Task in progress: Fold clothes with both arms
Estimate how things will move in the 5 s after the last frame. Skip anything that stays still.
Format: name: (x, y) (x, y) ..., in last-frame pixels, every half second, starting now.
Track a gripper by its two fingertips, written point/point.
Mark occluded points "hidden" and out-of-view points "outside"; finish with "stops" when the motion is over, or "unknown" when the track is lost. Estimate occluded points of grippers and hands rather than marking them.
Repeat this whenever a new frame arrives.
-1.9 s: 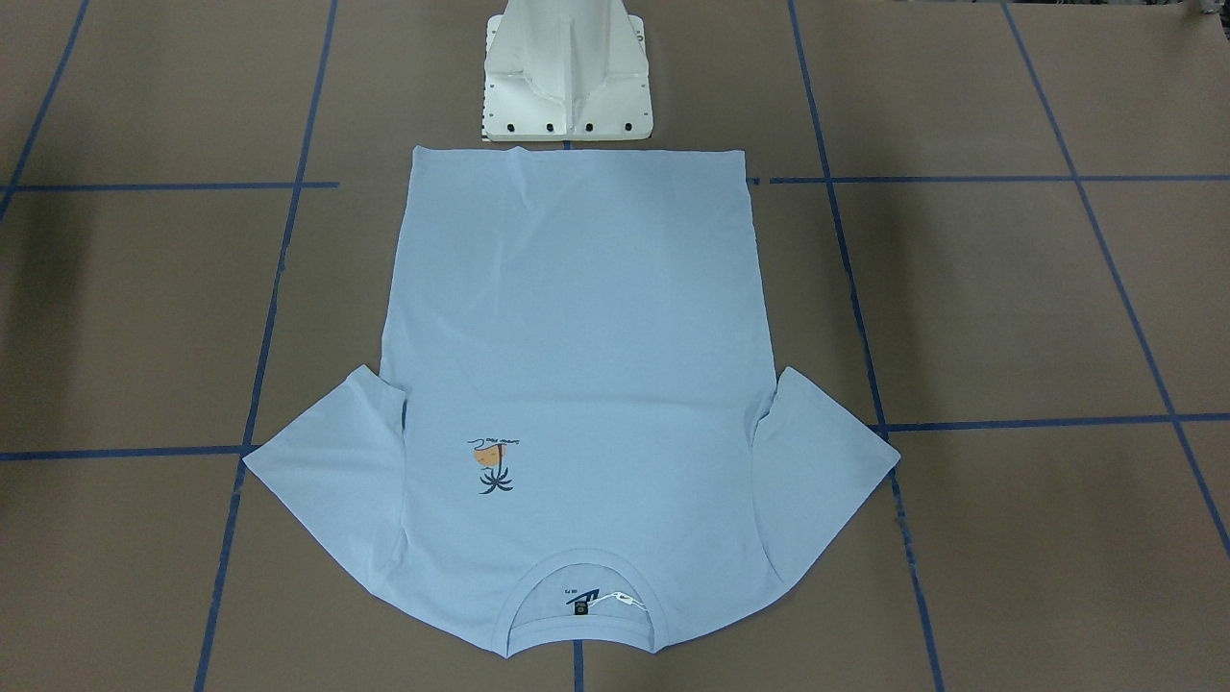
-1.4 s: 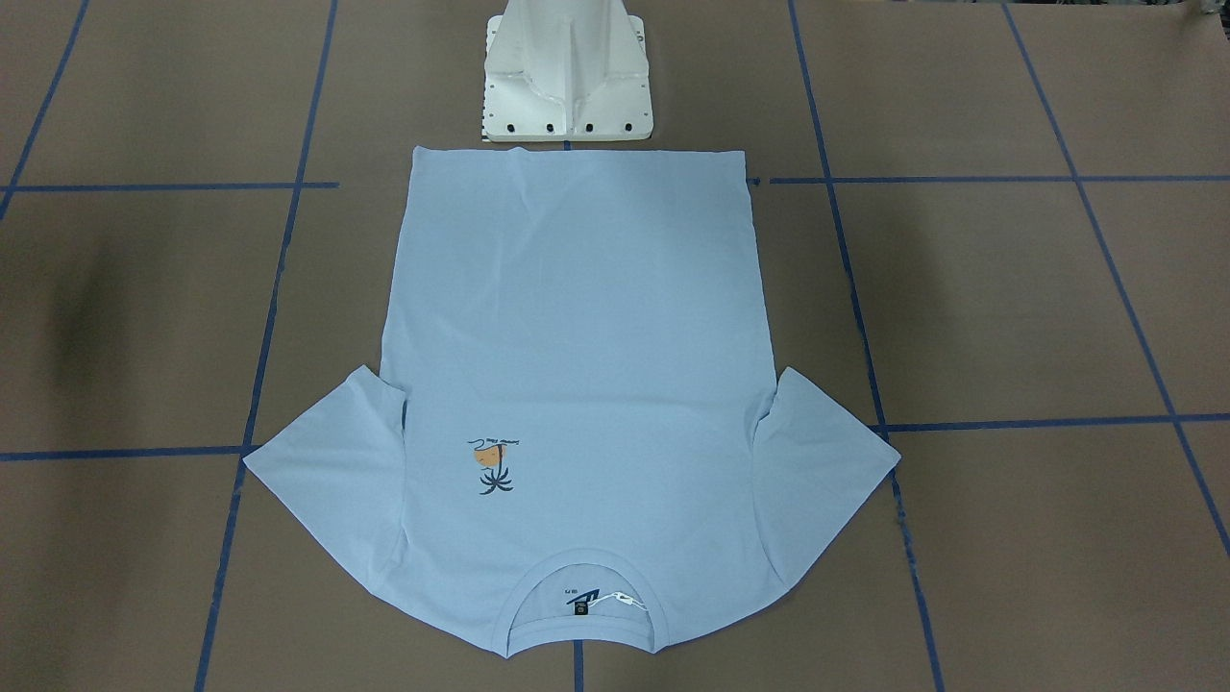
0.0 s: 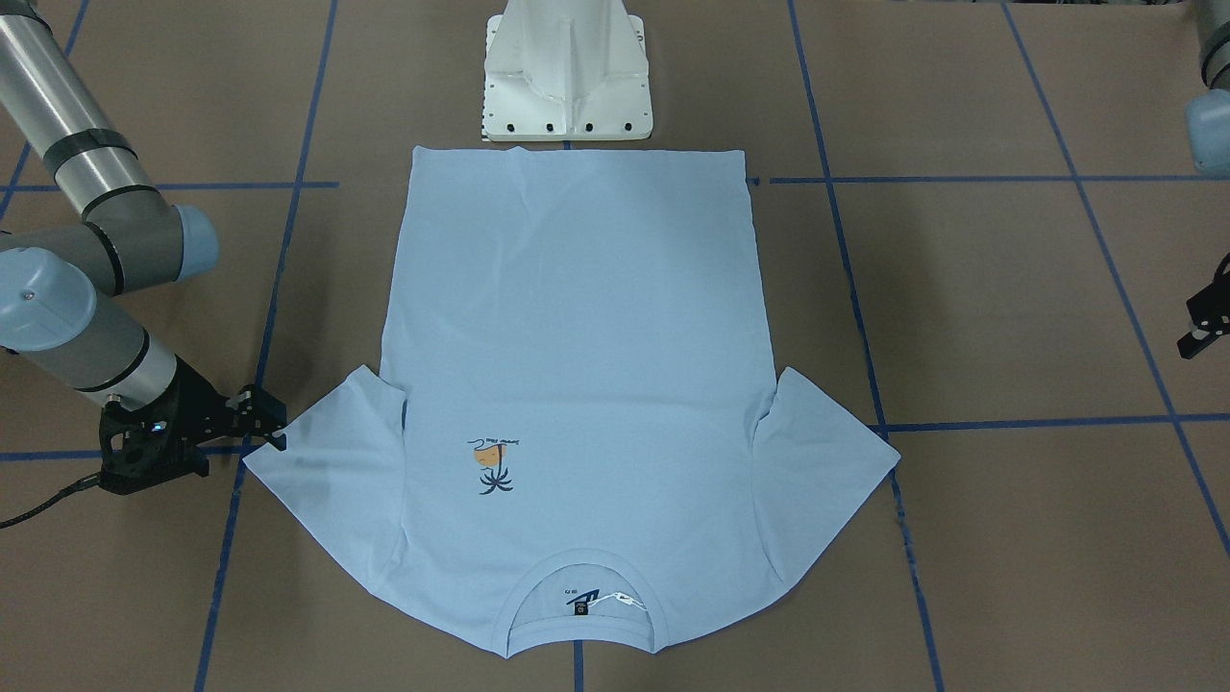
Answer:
robot's left gripper: outside/(1185, 354) outside/(1187, 360) outside/(1188, 362) outside/(1189, 366) outside/(1190, 372) outside/(1192, 380) outside/(1192, 384) (1158, 422)/(1084, 411) (984, 427)/(919, 433) (939, 450)/(876, 463) (924, 448)/(865, 461)
robot's right gripper: (280, 445)/(209, 469) (300, 447)/(234, 469) (275, 463)/(264, 467) (291, 470)/(290, 471) (380, 459)/(379, 459) (477, 507)/(475, 507) (515, 516)/(468, 526) (533, 474)/(455, 487) (444, 402)/(359, 402) (384, 370)/(300, 372) (372, 374)/(289, 375)

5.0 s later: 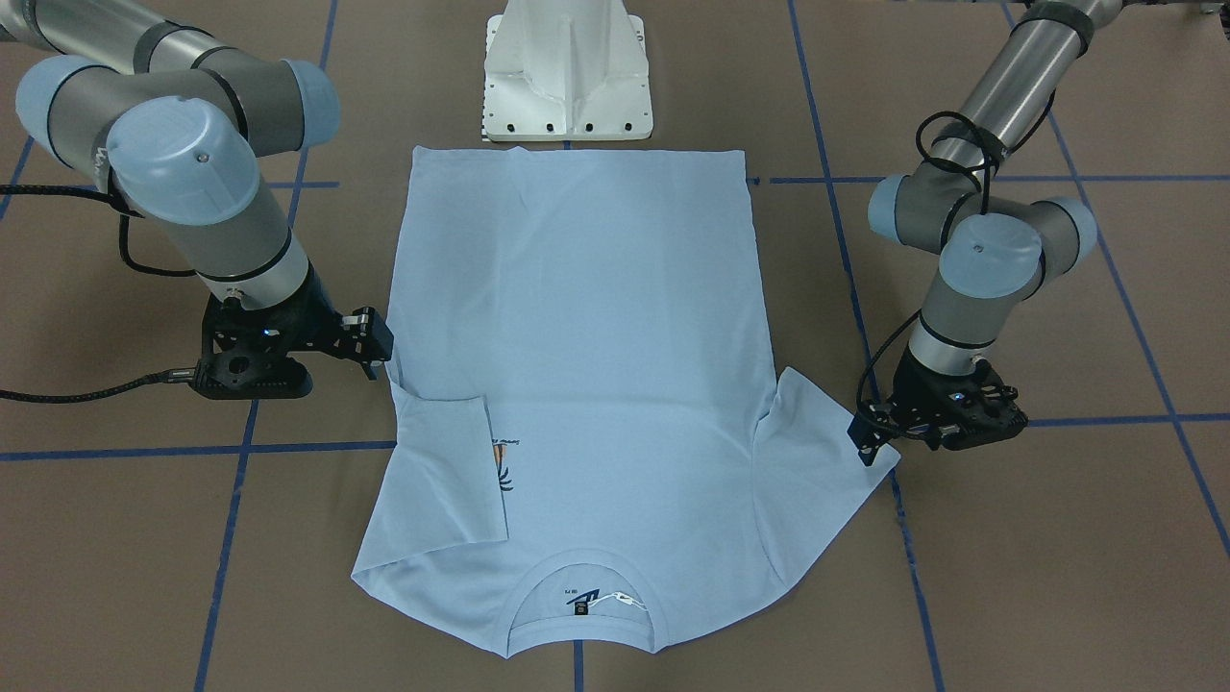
robot's left gripper: (923, 448)/(864, 461) (908, 448)/(860, 458) (886, 456)/(871, 459) (856, 463)/(854, 463) (741, 474)/(740, 474) (664, 495)/(662, 495) (654, 505)/(650, 506) (662, 497)/(617, 505) (726, 421)/(657, 426) (837, 321)/(767, 314) (876, 286)/(805, 277)
robot's right gripper: (372, 375)/(289, 376) (374, 377)/(293, 379) (375, 377)/(293, 379) (372, 379)/(291, 380) (370, 378)/(289, 380) (368, 379)/(287, 380) (369, 378)/(289, 378) (372, 377)/(292, 376) (391, 313)/(317, 310) (434, 222)/(369, 217) (458, 173)/(400, 166)

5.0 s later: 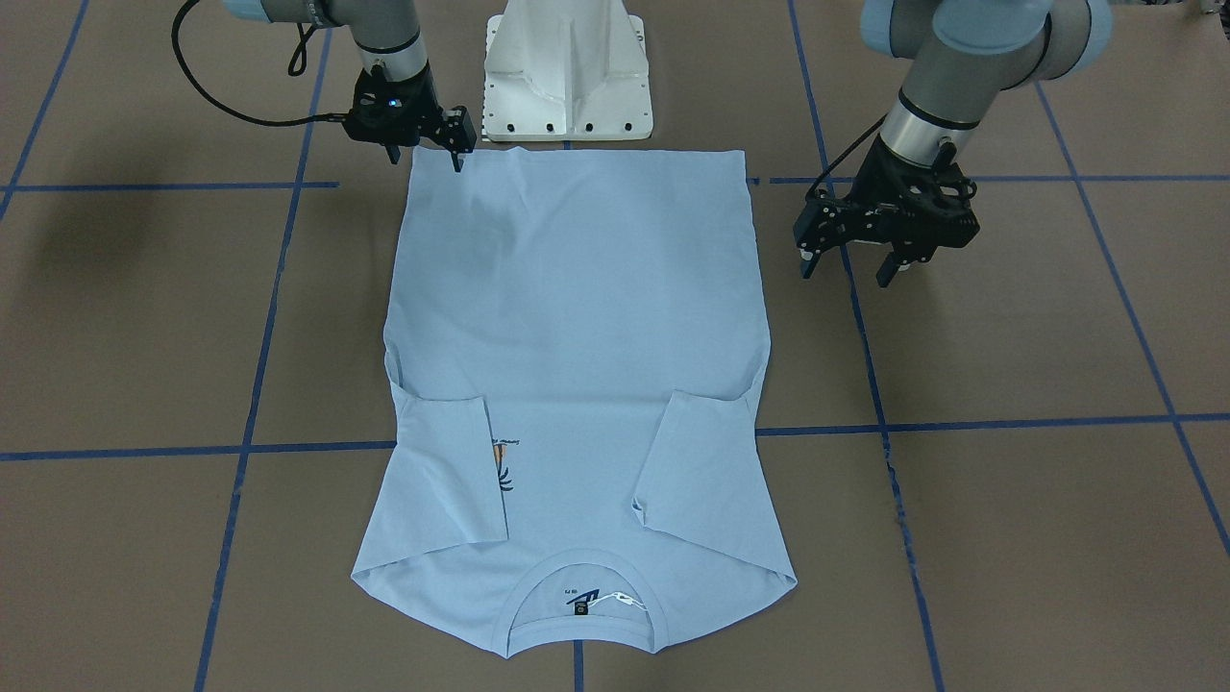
robot's left gripper: (876, 286)/(806, 276) (874, 285)/(803, 275) (873, 287)/(803, 277) (873, 287)/(803, 278) (871, 288)/(801, 278) (870, 289)/(800, 280) (871, 286)/(802, 280) (786, 206)/(730, 214) (751, 156)/(702, 170) (758, 153)/(712, 169) (757, 157)/(718, 171)
robot's right gripper: (458, 171)/(400, 164) (441, 165)/(386, 156) (435, 164)/(395, 157) (435, 162)/(402, 156) (436, 160)/(405, 155) (423, 156)/(422, 156) (425, 158)/(424, 158) (438, 152)/(437, 152) stops

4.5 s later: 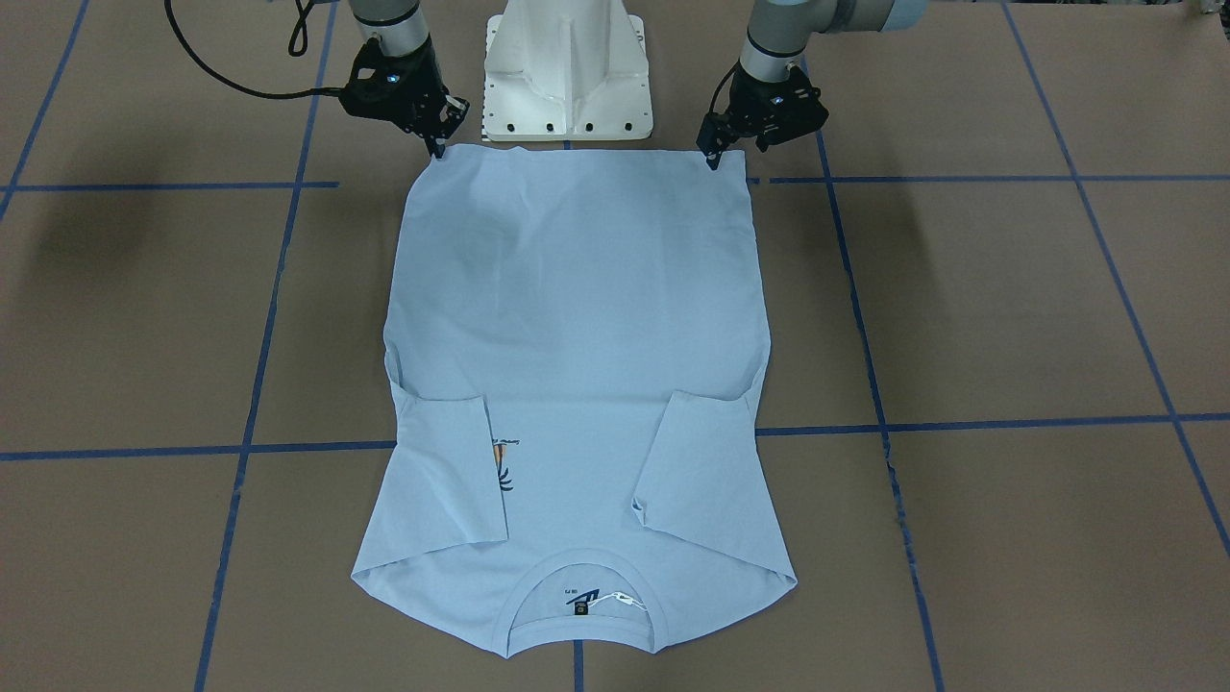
light blue T-shirt: (577, 413) (577, 413) (577, 413) (576, 409) (575, 402) (569, 364) (562, 308) (559, 291) (563, 316) (565, 340) (567, 358)
robot's left gripper: (758, 153)/(712, 169) (757, 157)/(718, 171) (747, 163)/(726, 170) (736, 163)/(735, 163) (735, 148)/(734, 148) (716, 100)/(716, 100) (705, 48)/(704, 48) (704, 39)/(704, 39) (726, 88)/(726, 88) (735, 157)/(734, 157) (756, 231)/(756, 231)
robot's right gripper: (439, 156)/(438, 156) (438, 158)/(436, 158) (436, 159)/(435, 159) (433, 160)/(432, 160) (416, 154)/(415, 154) (394, 115)/(393, 114) (377, 57)/(376, 57) (372, 60)/(371, 59) (378, 131)/(377, 131) (372, 225)/(371, 225) (370, 274)/(369, 273)

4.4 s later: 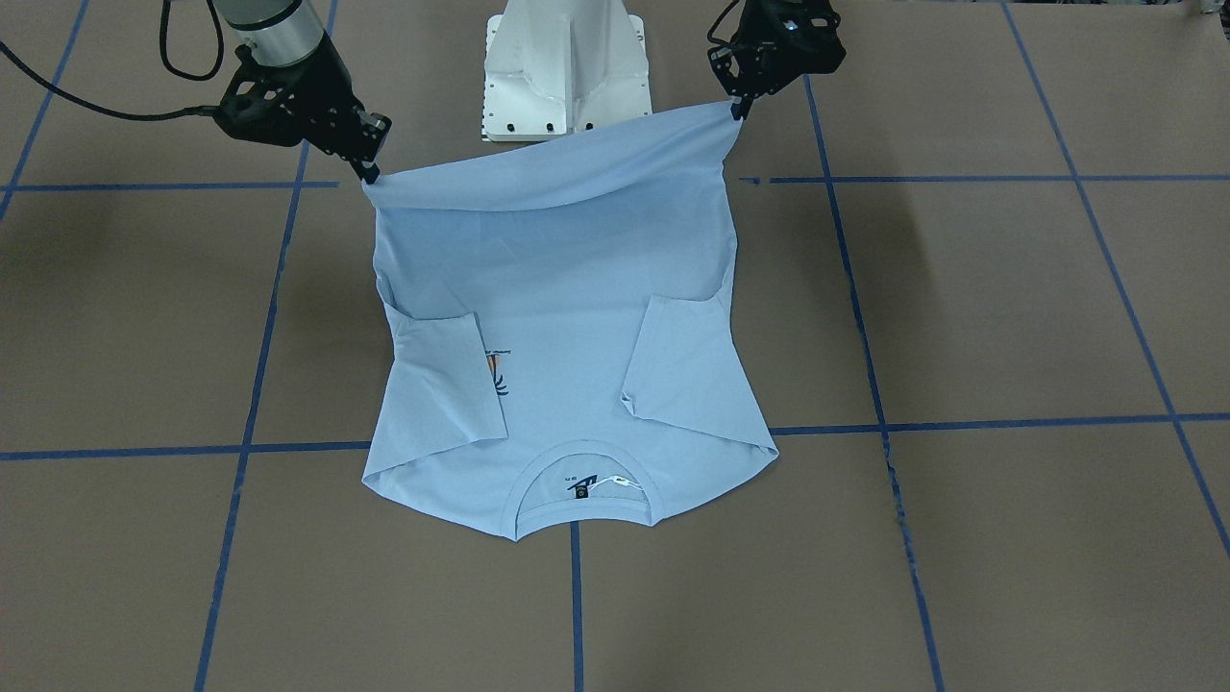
light blue T-shirt: (565, 334) (566, 353) (568, 371) (569, 385) (570, 387) (570, 389) (571, 391) stops
robot's left gripper: (736, 131)/(736, 131) (747, 214)/(746, 214) (771, 284)/(770, 284) (797, 358)/(797, 358) (783, 405)/(782, 405) (785, 427)/(784, 428) (790, 441)/(789, 441) (783, 442)/(782, 442) (785, 441)/(776, 444) (812, 427)/(751, 447) (811, 419)/(745, 439)
robot's right gripper: (372, 198)/(371, 198) (366, 260)/(364, 260) (369, 336)/(368, 336) (370, 436)/(368, 436) (381, 476)/(380, 476) (375, 481)/(374, 480) (366, 488)/(365, 488) (371, 488)/(370, 487) (384, 489)/(357, 479) (396, 472)/(331, 456) (387, 378)/(326, 371)

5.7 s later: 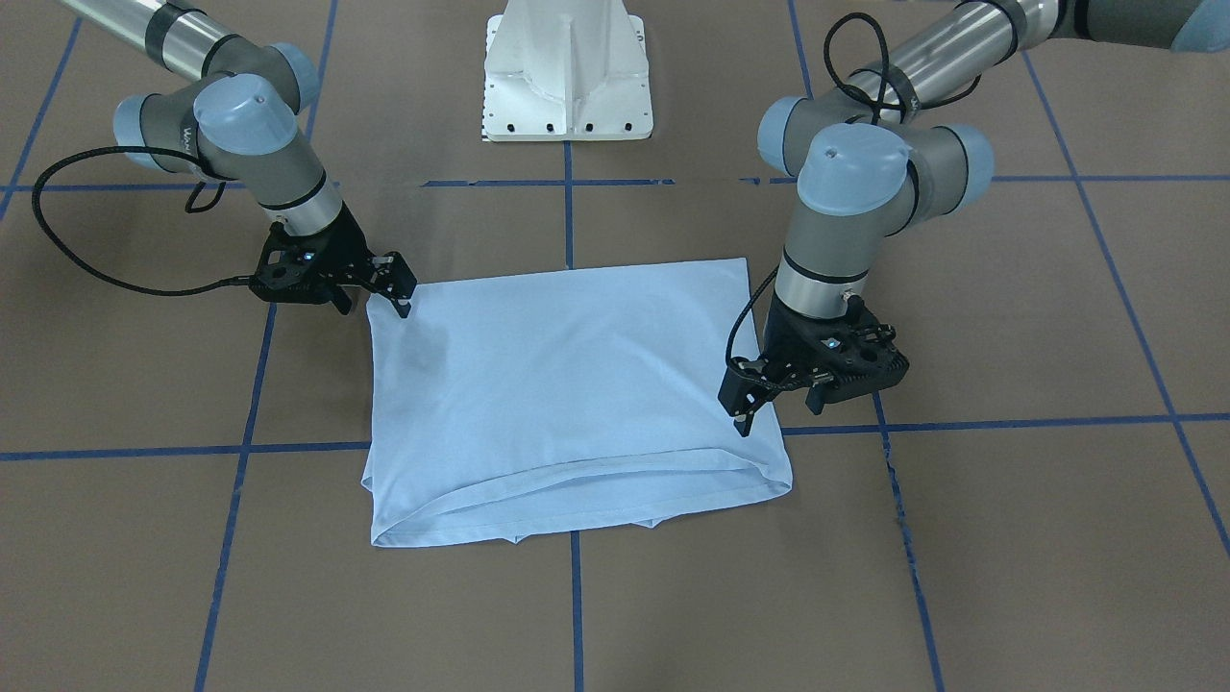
light blue T-shirt: (571, 400) (564, 394) (525, 362) (486, 330) (475, 305) (464, 280) (459, 269) stops
robot's left gripper: (809, 413)/(743, 432) (810, 412)/(743, 430) (808, 410)/(741, 429) (803, 405)/(737, 424) (798, 399)/(732, 418) (784, 379)/(718, 395) (723, 280)/(669, 298) (682, 225)/(639, 251) (683, 226)/(644, 252) (676, 235)/(651, 251) (669, 254)/(668, 255)
robot's right gripper: (405, 314)/(349, 311) (400, 311)/(375, 310) (377, 297)/(376, 297) (343, 202)/(342, 203) (366, 126)/(365, 126) (385, 116)/(360, 118) (384, 166)/(328, 170) (395, 190)/(339, 195) (394, 195)/(338, 199) stops

